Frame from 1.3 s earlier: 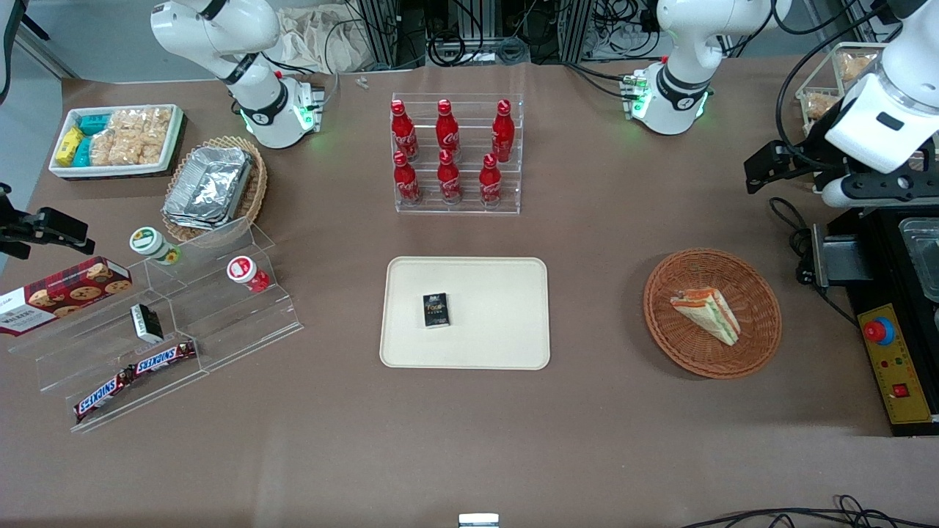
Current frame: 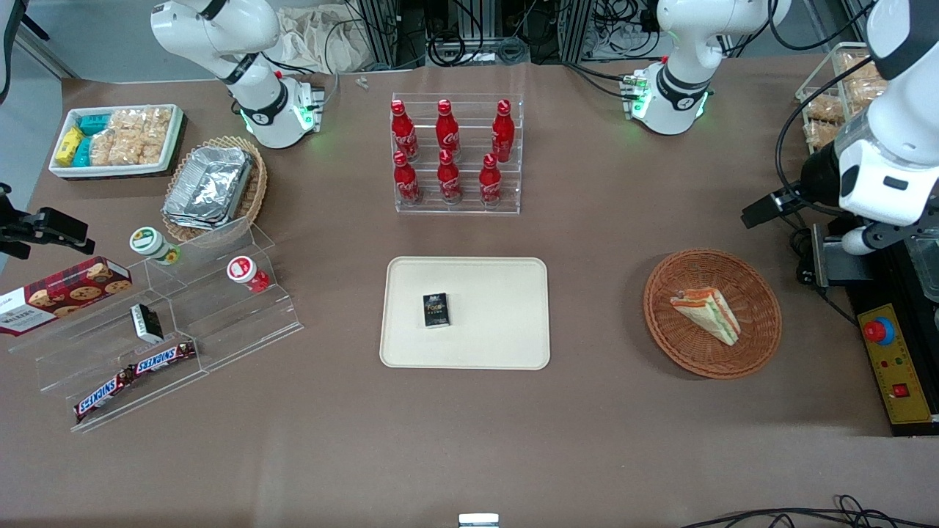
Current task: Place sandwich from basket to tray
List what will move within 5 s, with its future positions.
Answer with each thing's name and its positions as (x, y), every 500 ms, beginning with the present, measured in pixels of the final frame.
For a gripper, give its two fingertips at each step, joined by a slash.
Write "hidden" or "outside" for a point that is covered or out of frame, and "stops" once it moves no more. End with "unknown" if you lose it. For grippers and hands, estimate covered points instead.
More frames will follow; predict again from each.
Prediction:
wrapped triangular sandwich: (709, 312) (709, 312) (709, 312) (709, 312) (709, 312) (709, 312) (709, 313) (714, 310) (711, 292) (674, 274) (615, 273)
gripper: (751, 232)/(800, 210) (742, 258)/(784, 232) (726, 285)/(759, 256) (714, 311)/(740, 280) (704, 322)/(727, 291) (701, 325)/(723, 295) (701, 324)/(718, 300) (709, 318)/(713, 312) (728, 293)/(733, 286) (669, 272)/(677, 266) (611, 268)/(620, 264)

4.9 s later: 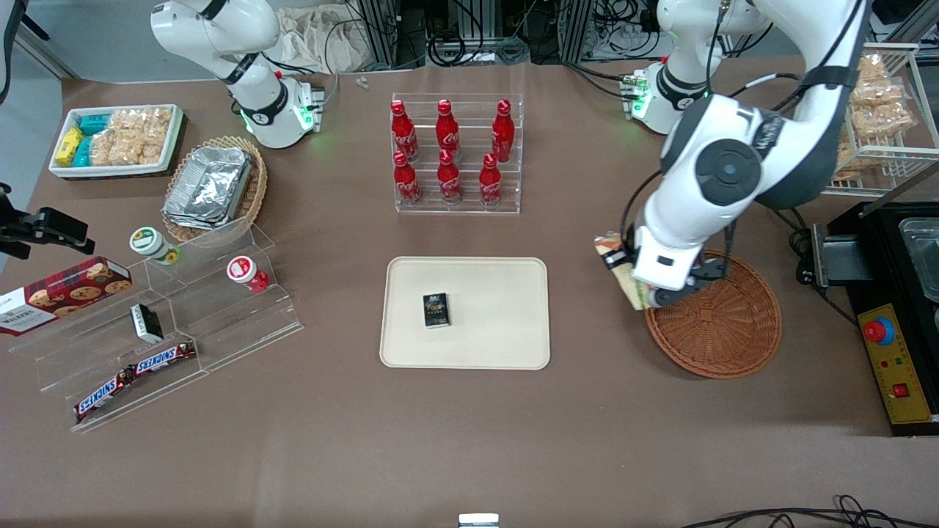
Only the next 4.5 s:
wrapped triangular sandwich: (625, 270) (577, 284) (546, 296) (537, 301) (531, 305) stops
gripper: (624, 267)/(633, 263) (568, 272)/(577, 270) (538, 284)/(546, 283) (527, 299)/(535, 298) (522, 302)/(529, 301) (515, 303)/(536, 301) (513, 322)/(556, 316) (580, 319)/(631, 308) (695, 247)/(751, 239) (756, 195)/(814, 181)

